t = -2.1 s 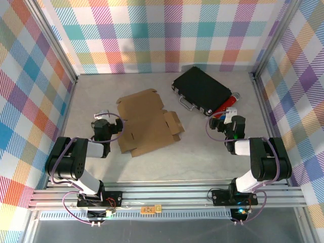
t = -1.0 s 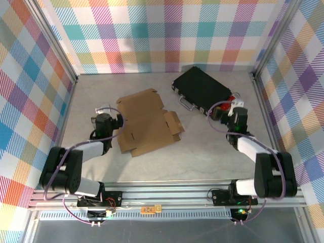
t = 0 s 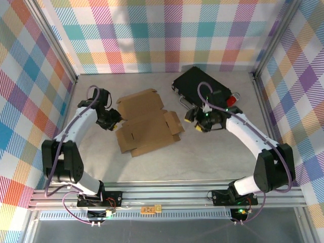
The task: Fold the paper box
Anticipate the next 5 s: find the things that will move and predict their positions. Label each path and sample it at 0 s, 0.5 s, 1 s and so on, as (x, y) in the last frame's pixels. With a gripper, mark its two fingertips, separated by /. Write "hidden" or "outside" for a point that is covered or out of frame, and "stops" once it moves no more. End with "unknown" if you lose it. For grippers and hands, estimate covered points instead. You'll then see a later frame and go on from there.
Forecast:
brown cardboard box: (148, 123) (148, 123) (148, 123) (148, 116) (149, 108) (151, 101) (151, 98) (152, 96) (152, 95) (147, 94) (140, 99)
robot's left gripper: (116, 126)/(120, 122) (120, 133)/(124, 130) (121, 136)/(124, 133) (121, 132)/(126, 129) (122, 122)/(129, 110) (130, 117)/(135, 103) (150, 131)/(152, 114) (155, 116)/(154, 104) (153, 111)/(153, 104) (146, 100)/(146, 100) (124, 91)/(124, 91)
robot's right gripper: (186, 119)/(194, 125) (180, 129)/(186, 139) (178, 124)/(180, 132) (178, 126)/(178, 126) (178, 103)/(178, 104) (178, 98)/(178, 98) (178, 99)/(178, 99) (179, 97)/(179, 98) (179, 98)/(179, 98) (181, 92)/(181, 103) (189, 71)/(194, 79)

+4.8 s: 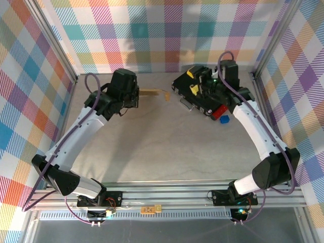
brown cardboard box: (142, 94) (138, 106) (141, 115) (147, 118) (150, 118) (151, 118) (154, 117) (156, 117) (155, 119) (154, 120) (158, 120)
robot's left gripper: (136, 90)/(136, 90) (122, 95)/(122, 95) (139, 96)/(139, 96) (143, 93)/(143, 93) (145, 93)/(145, 93) (145, 94)/(145, 94) (140, 107)/(139, 96) (139, 99)/(139, 99) (141, 103)/(141, 103) (140, 105)/(140, 104) (140, 109)/(138, 100)
robot's right gripper: (188, 73)/(191, 86) (186, 72)/(192, 75) (176, 87)/(180, 95) (158, 89)/(160, 99) (153, 87)/(155, 94) (153, 90)/(154, 93) (156, 91)/(157, 92) (159, 90)/(160, 92) (156, 95)/(158, 101) (154, 96)/(155, 100) (156, 97)/(156, 97)

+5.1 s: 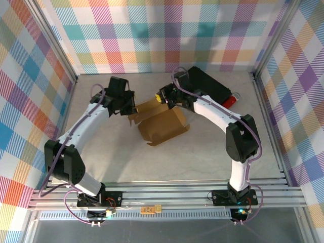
brown cardboard box: (158, 119) (165, 115) (166, 115) (167, 115) (169, 112) (172, 107) (174, 102) (175, 100) (177, 87) stops
robot's left gripper: (136, 109)/(134, 98) (137, 101)/(137, 93) (136, 101)/(137, 92) (138, 95)/(140, 86) (144, 95)/(147, 86) (148, 89)/(150, 79) (154, 88)/(156, 80) (158, 87)/(160, 81) (150, 89)/(153, 72) (174, 80)/(174, 77) (153, 78)/(152, 76)
robot's right gripper: (158, 96)/(158, 96) (162, 91)/(162, 92) (161, 92)/(161, 92) (165, 91)/(165, 91) (171, 84)/(171, 84) (172, 79)/(172, 79) (173, 77)/(173, 78) (175, 75)/(175, 75) (187, 60)/(187, 60) (189, 61)/(189, 62) (189, 64)/(189, 65)

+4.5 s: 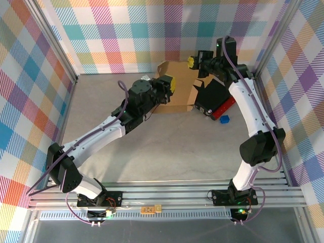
brown cardboard box: (177, 87) (178, 89) (179, 91) (180, 92) (179, 94) (178, 95) (176, 99) (166, 108) (157, 119) (161, 121) (165, 123)
robot's left gripper: (174, 81)/(174, 78) (151, 77)/(151, 75) (153, 69)/(153, 67) (158, 71)/(157, 67) (163, 74)/(163, 66) (165, 79)/(165, 72) (159, 82)/(161, 73) (123, 109)/(128, 102) (121, 131)/(126, 126) (120, 120)/(129, 115) (127, 121)/(134, 119)
robot's right gripper: (189, 61)/(189, 61) (189, 64)/(189, 65) (188, 66)/(188, 66) (187, 65)/(187, 66) (185, 68)/(185, 68) (184, 68)/(184, 68) (180, 72)/(180, 73) (166, 83)/(166, 84) (154, 92)/(154, 92) (156, 96)/(156, 97) (155, 96)/(155, 96)

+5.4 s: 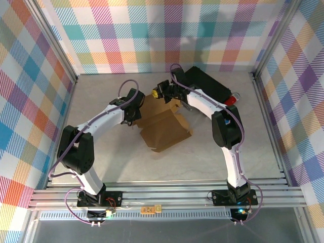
brown cardboard box: (160, 120) (155, 114) (153, 111) (152, 110) (152, 109) (156, 110) (162, 111) (163, 111) (168, 116) stops
robot's left gripper: (129, 116)/(129, 116) (115, 113)/(126, 106) (107, 121)/(111, 116) (111, 127)/(115, 124) (111, 118)/(115, 117) (121, 115)/(125, 114) (129, 118)/(134, 117) (134, 117)/(141, 117) (137, 118)/(144, 118) (135, 121)/(143, 121) (139, 120)/(147, 120)
robot's right gripper: (152, 93)/(152, 93) (149, 91)/(149, 91) (147, 91)/(147, 92) (147, 98)/(147, 98) (145, 94)/(145, 94) (143, 91)/(144, 92) (143, 93)/(144, 93) (144, 93)/(144, 93) (147, 96)/(147, 96) (154, 97)/(154, 97) (156, 98)/(156, 98)

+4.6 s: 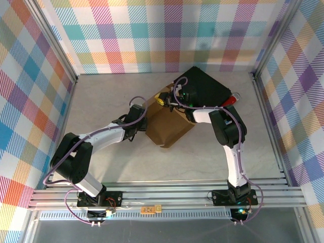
brown cardboard box: (169, 117) (169, 117) (169, 116) (170, 116) (170, 115) (167, 115) (164, 111) (164, 108) (166, 110) stops
robot's left gripper: (135, 121)/(143, 121) (140, 118)/(148, 119) (141, 117)/(145, 117) (141, 115)/(142, 115) (141, 114)/(144, 114) (139, 111)/(140, 111) (129, 100)/(129, 100) (139, 94)/(139, 94) (140, 97)/(140, 97) stops
robot's right gripper: (155, 98)/(155, 98) (156, 98)/(156, 98) (156, 97)/(156, 97) (157, 96)/(157, 96) (157, 96)/(157, 96) (160, 90)/(161, 98) (186, 62)/(188, 75) (188, 62)/(192, 71) (181, 73)/(187, 82) (177, 74)/(180, 79) (180, 75)/(186, 82)

